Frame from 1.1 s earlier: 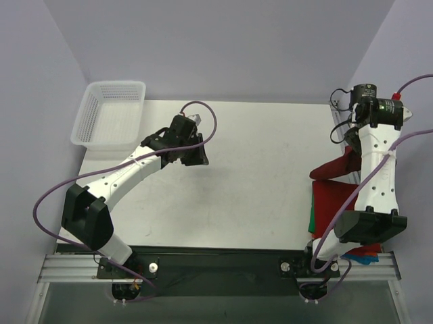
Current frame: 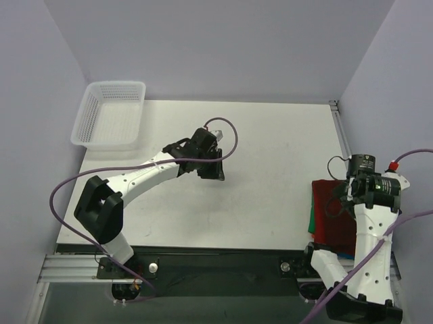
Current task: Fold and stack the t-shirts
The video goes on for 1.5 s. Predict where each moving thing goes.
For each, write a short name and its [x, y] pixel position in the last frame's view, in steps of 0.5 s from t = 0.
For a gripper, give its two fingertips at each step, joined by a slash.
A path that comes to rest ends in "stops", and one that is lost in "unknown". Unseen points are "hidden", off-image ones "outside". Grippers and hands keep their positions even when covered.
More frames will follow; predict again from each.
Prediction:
robot's left gripper: [219, 178]/[223, 178] [204, 174]/[210, 174] [175, 181]/[182, 181] [168, 188]/[176, 188]
robot's right gripper: [343, 200]/[366, 227] [307, 187]/[332, 207] [249, 181]/[278, 185] [240, 181]/[269, 184]

